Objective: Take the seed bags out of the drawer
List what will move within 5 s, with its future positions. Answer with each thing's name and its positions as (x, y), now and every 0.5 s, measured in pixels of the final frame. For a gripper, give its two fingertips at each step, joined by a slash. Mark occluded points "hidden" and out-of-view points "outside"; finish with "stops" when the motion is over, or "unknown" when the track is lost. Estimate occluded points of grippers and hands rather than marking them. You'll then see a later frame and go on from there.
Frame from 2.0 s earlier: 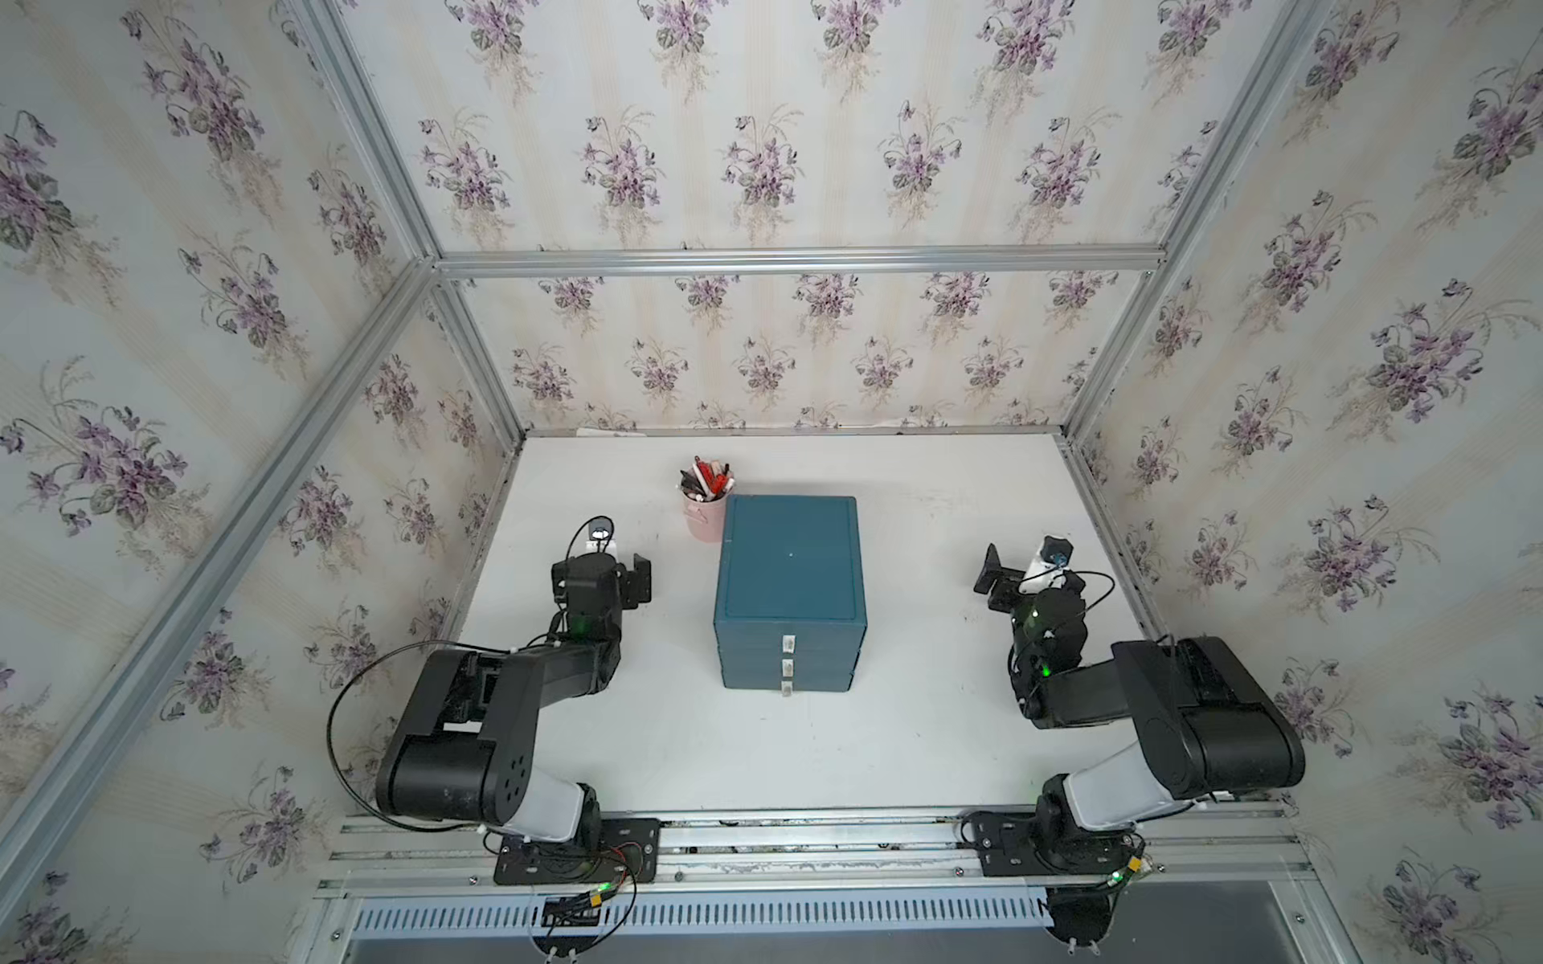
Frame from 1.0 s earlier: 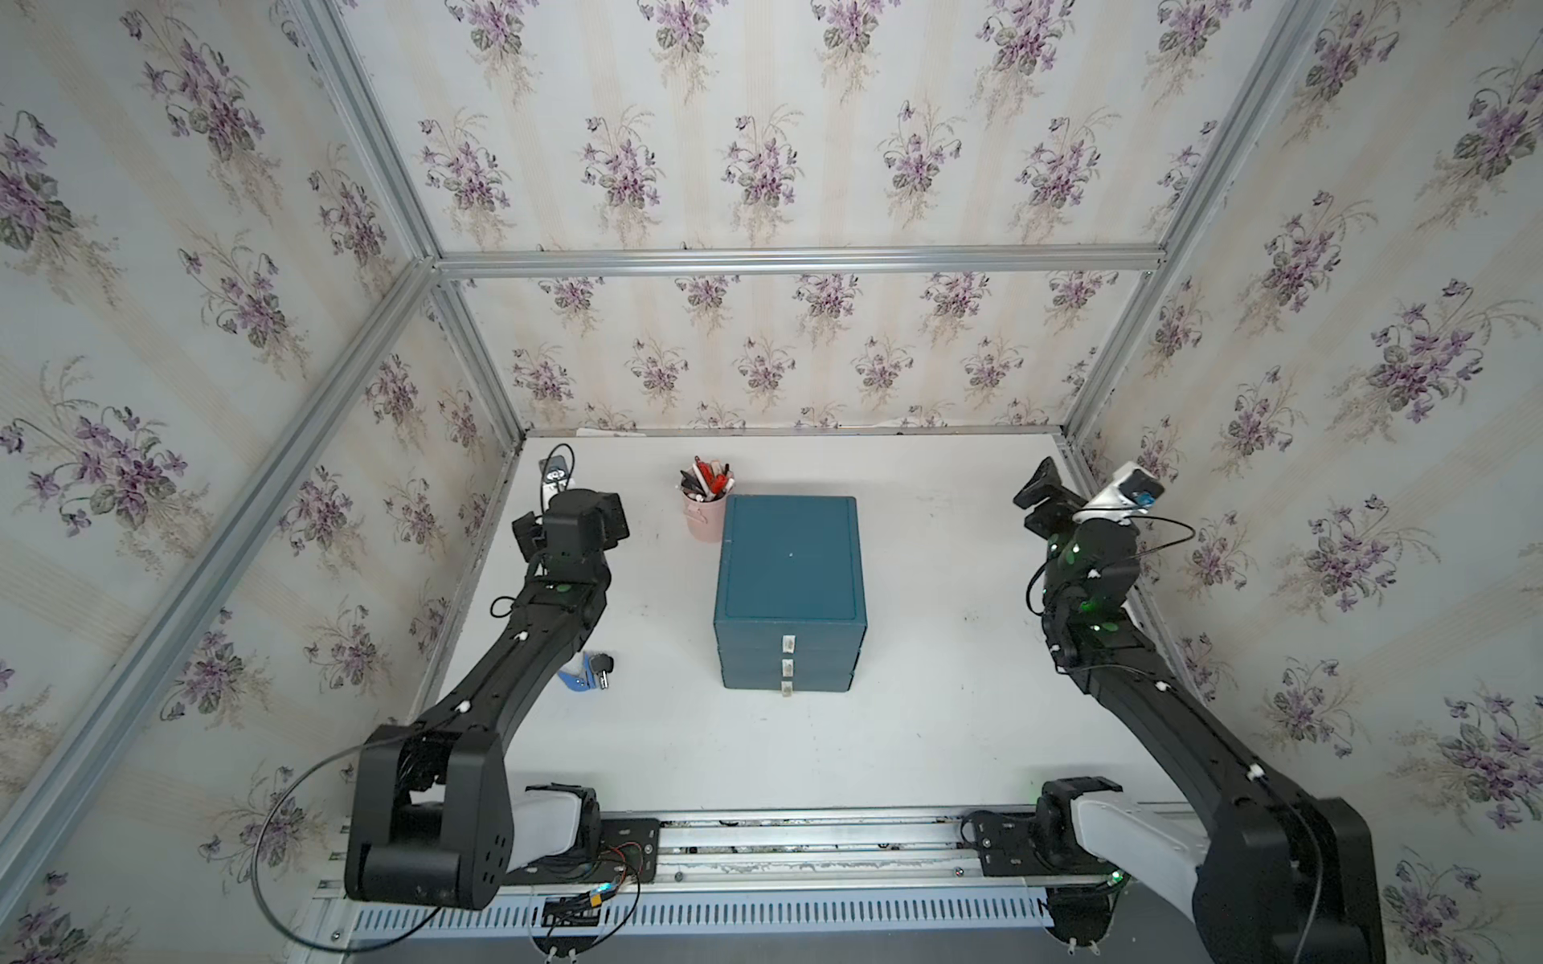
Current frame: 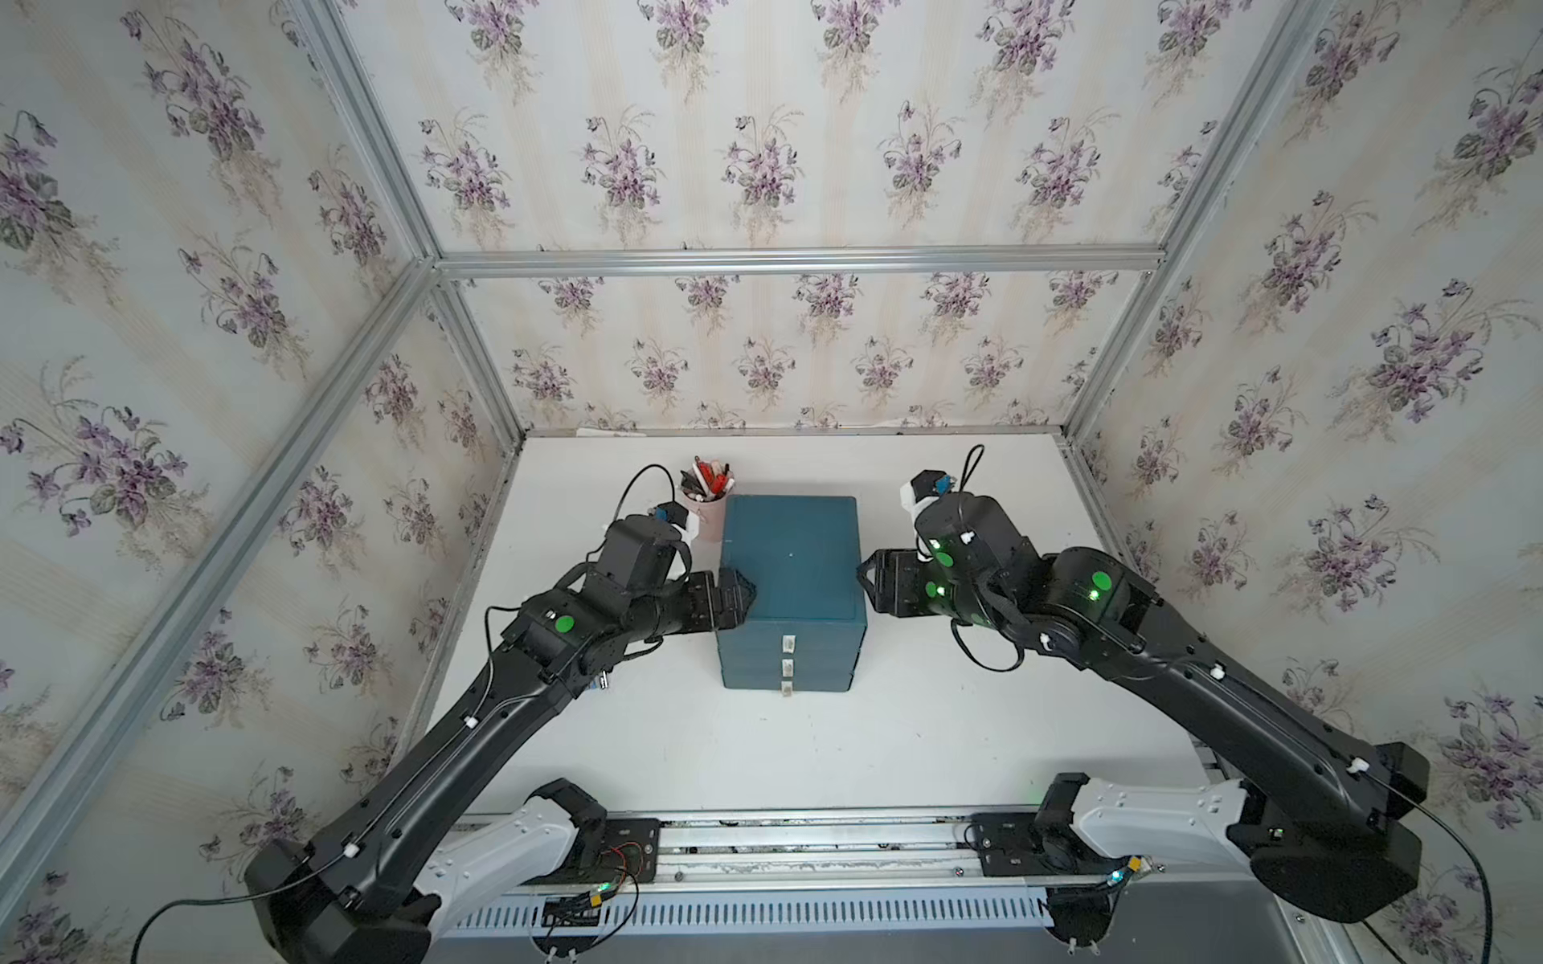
teal drawer cabinet: (791, 590) (791, 590) (805, 564) stops
teal top drawer: (791, 581) (791, 581) (805, 554) (807, 553) (808, 552) (808, 552) (809, 559) (813, 595) (820, 643) stops
teal middle drawer: (788, 610) (788, 610) (805, 583) (805, 582) (805, 581) (805, 581) (805, 581) (805, 581) hidden hidden hidden
orange-flower seed bag: hidden hidden hidden hidden hidden hidden hidden (811, 579) (815, 629) (816, 645) (819, 642)
robot's left gripper: (702, 598)/(755, 588) (724, 592)/(764, 584) (744, 560)/(768, 553) (743, 557)/(767, 549) stops
robot's right gripper: (860, 571)/(903, 570) (840, 585)/(864, 585) (863, 547)/(873, 548) (828, 609)/(864, 603) (793, 633)/(820, 632) (796, 612)/(819, 613) (806, 610)/(816, 610) (827, 655)/(829, 655) (830, 720)/(833, 719) (804, 730)/(854, 712) (810, 689)/(863, 669)

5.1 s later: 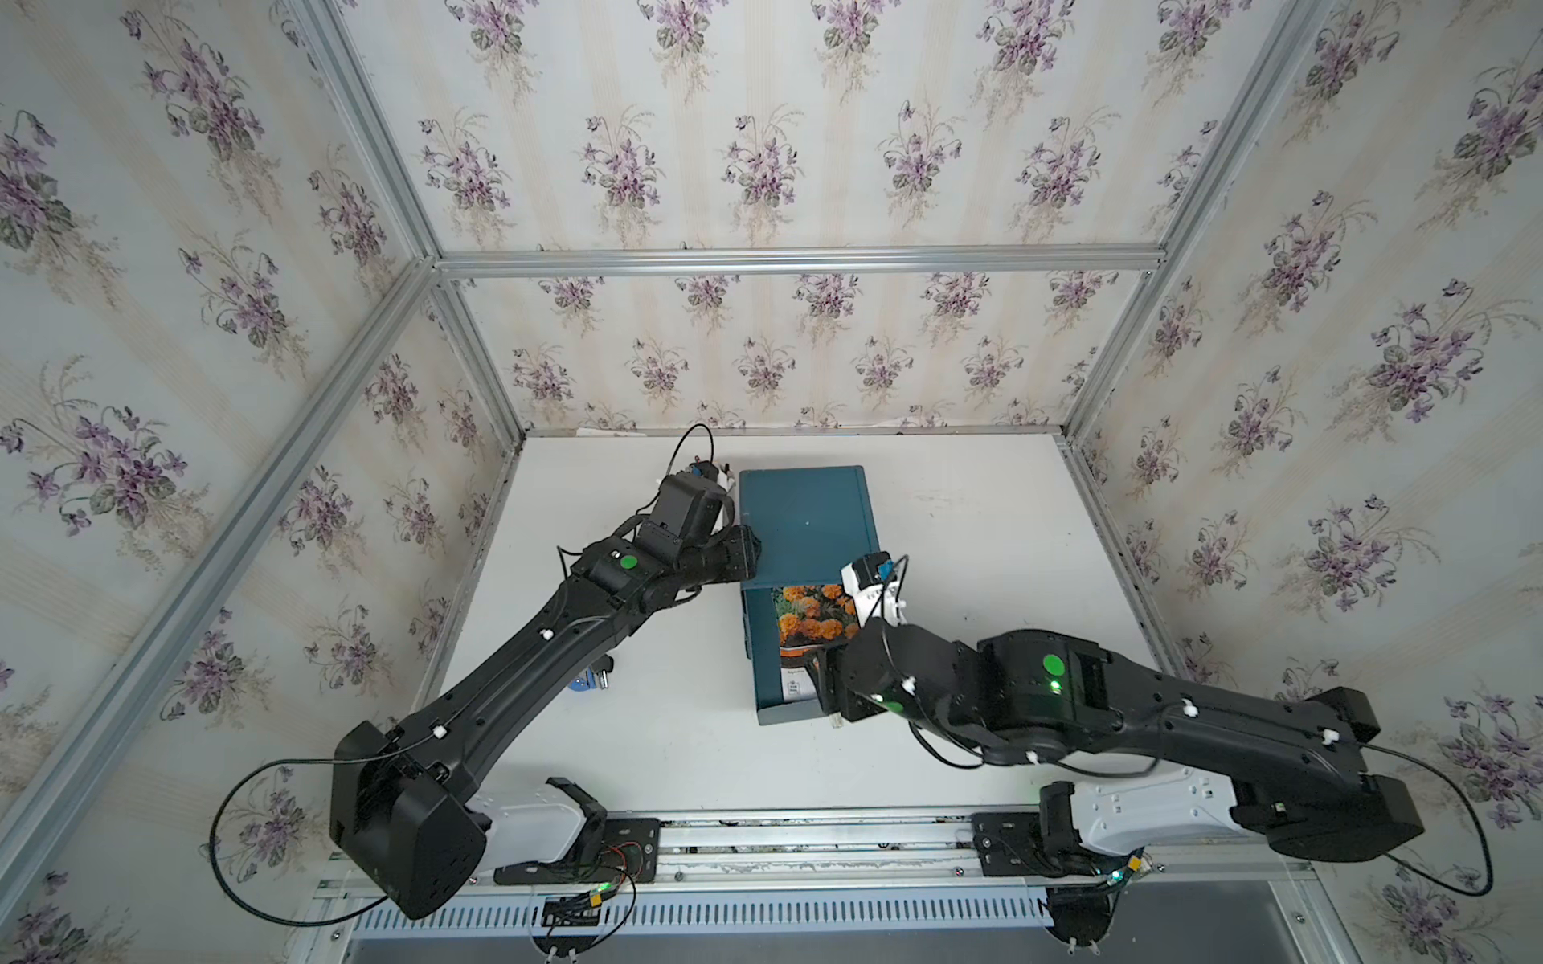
orange-flower seed bag: (820, 641) (822, 639) (820, 643) (806, 647) (800, 648) (788, 648) (791, 648) (808, 648) (813, 631) (911, 546) (1007, 593)
robot's right gripper: (805, 659)/(860, 645) (813, 629)/(866, 623) (802, 628)/(855, 626) (785, 618)/(836, 617) (795, 623)/(833, 623) (809, 626)/(812, 626) (815, 613)/(818, 613) (829, 609)/(832, 609) (841, 586)/(843, 586) (956, 495)/(959, 496) (1036, 587)/(1038, 589)

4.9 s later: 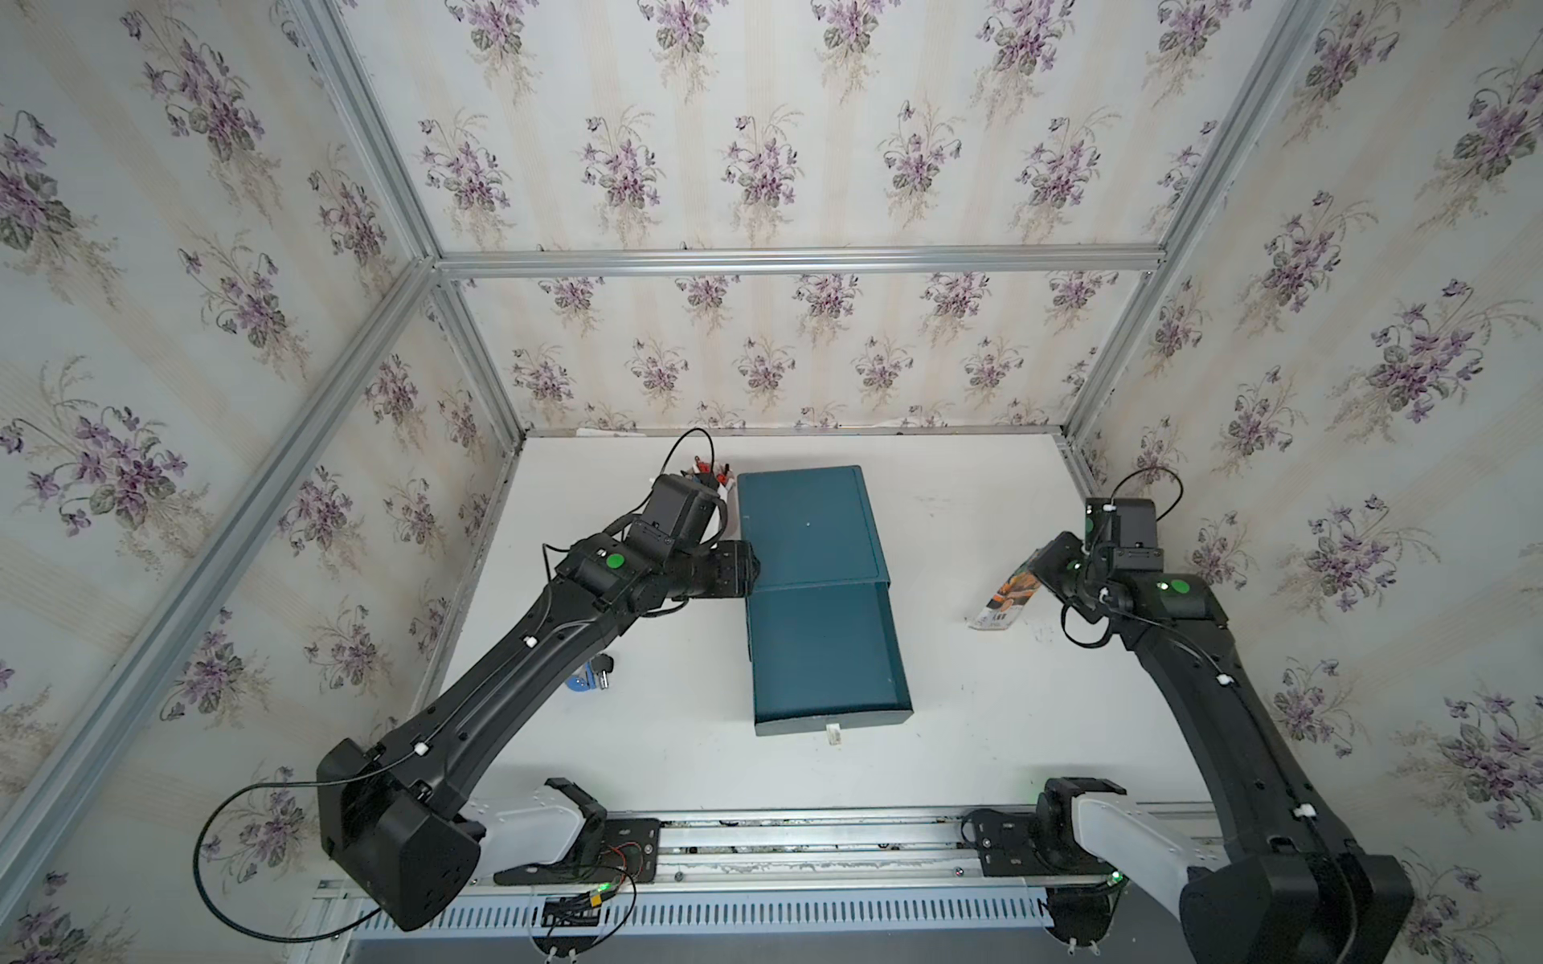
teal top drawer: (827, 656) (827, 656) (827, 656) (827, 656) (827, 656) (827, 656) (816, 614) (812, 578) (808, 551) stops
orange-flower seed bag: (1013, 590) (986, 605) stops
robot's right gripper: (1046, 565)/(1048, 567) (1020, 594)/(1023, 597) (985, 559)/(1032, 589) (868, 626)/(916, 616) (834, 803)/(880, 767) (796, 760)/(844, 735) (798, 678)/(822, 671) (810, 627)/(823, 625) (799, 608)/(811, 607) (801, 600)/(831, 600) (824, 659)/(862, 661)

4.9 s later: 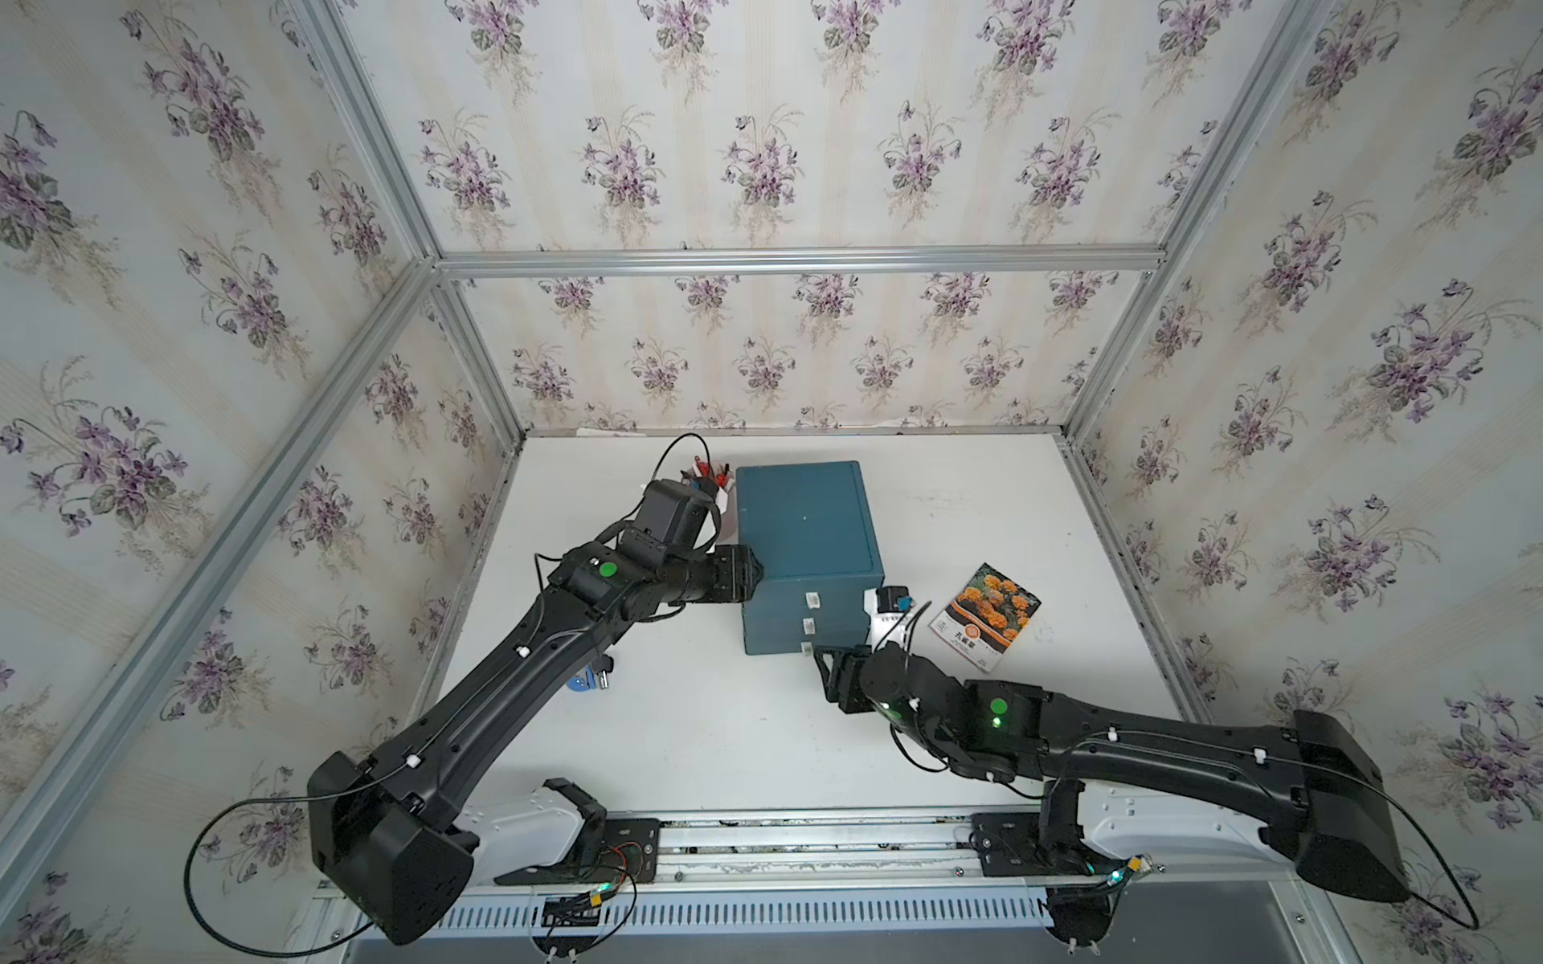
teal middle drawer: (805, 576) (805, 576) (805, 574) (805, 571) (805, 569) (804, 594) (803, 619) (809, 631) (816, 643) (823, 665) (826, 672)
pink-flower seed bag: hidden hidden hidden hidden hidden hidden (796, 615) (800, 626) (804, 636) (809, 660) (810, 667)
robot's right gripper: (816, 651)/(854, 649) (814, 651)/(834, 658) (808, 631)/(820, 638) (809, 622)/(819, 630) (814, 620)/(815, 621) (815, 646)/(817, 647) (796, 678)/(798, 678) (803, 701)/(805, 700) (827, 708)/(830, 707) (836, 726)/(839, 726) (827, 749)/(857, 743)

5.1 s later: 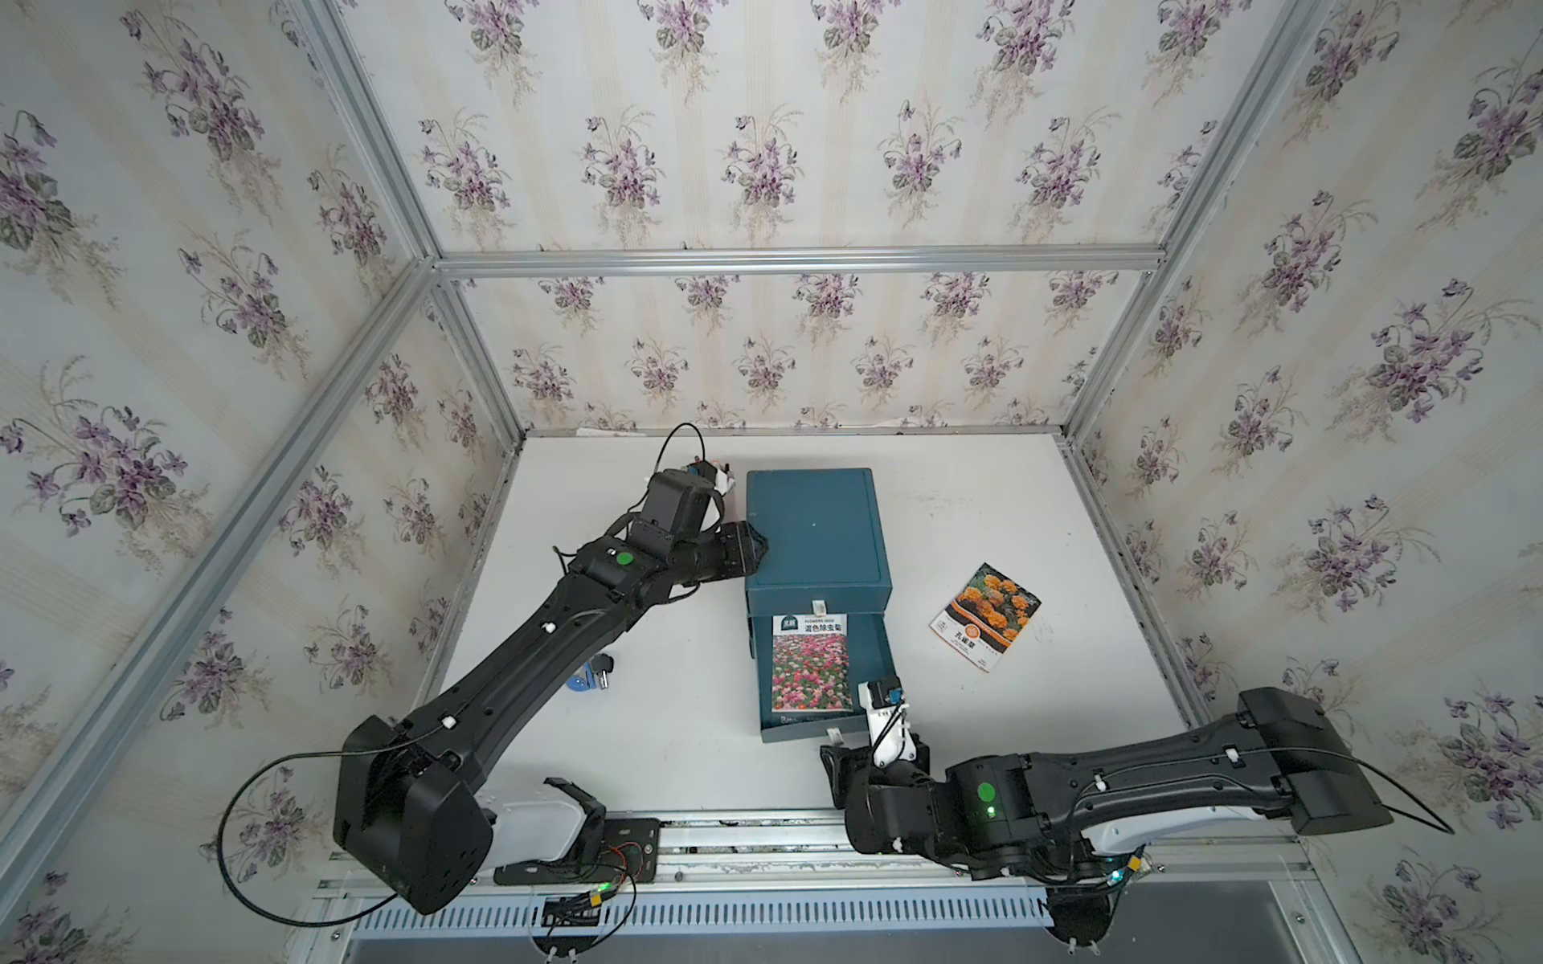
robot's left gripper: (739, 553)/(765, 547) (729, 553)/(762, 546) (717, 554)/(758, 546) (699, 565)/(745, 558) (703, 587)/(748, 580) (710, 592)/(755, 586) (720, 609)/(763, 600) stops
robot's right gripper: (823, 752)/(869, 741) (840, 740)/(900, 722) (847, 683)/(911, 675) (851, 670)/(911, 663) (839, 674)/(897, 666) (836, 675)/(893, 668) (821, 663)/(873, 658) (810, 676)/(859, 675) (810, 675)/(858, 677) (800, 665)/(842, 669) (809, 671)/(812, 671)

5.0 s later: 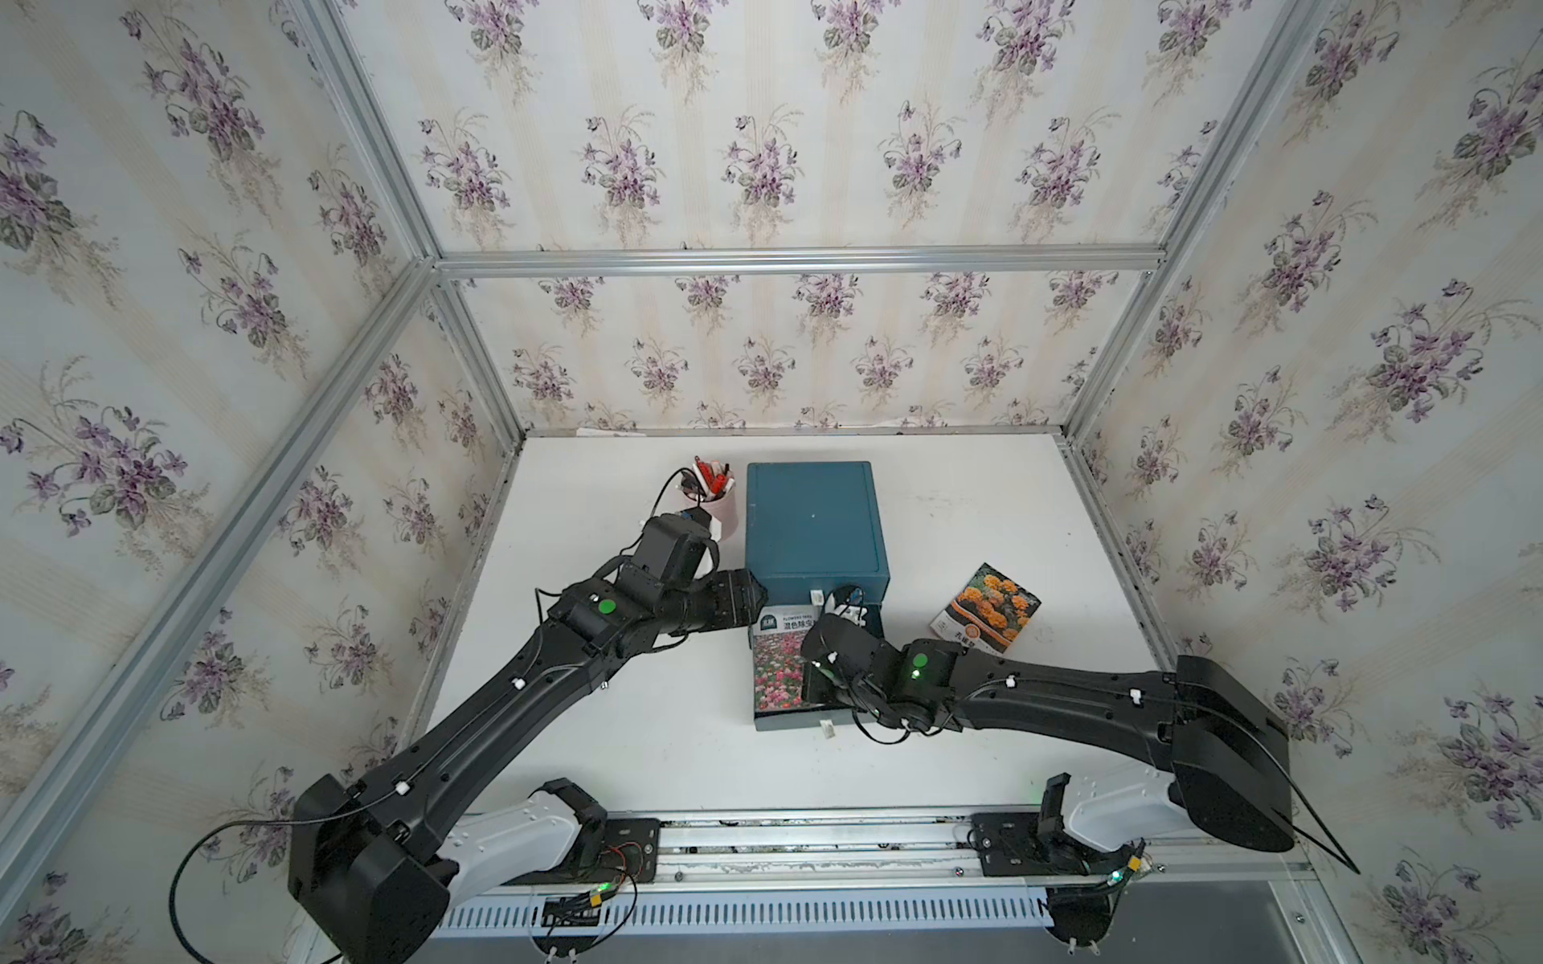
pink-flower seed bag: (788, 663) (790, 656) (806, 657) (812, 652) (834, 640) (890, 590) (996, 590) (991, 629) (985, 631) (971, 642) (969, 643)
robot's left gripper: (728, 603)/(769, 594) (726, 606)/(767, 596) (723, 613)/(761, 605) (720, 633)/(755, 626) (720, 600)/(758, 592) (714, 580)/(758, 571) stops
robot's right gripper: (809, 671)/(812, 671) (808, 652)/(811, 653) (821, 657)/(824, 658) (824, 644)/(826, 645) (839, 653)/(841, 653) (912, 601)/(914, 601) (1028, 569)/(1031, 570) (1005, 624)/(1008, 626) (998, 630)/(1000, 631) (993, 647)/(1011, 660) (979, 597)/(1022, 625)

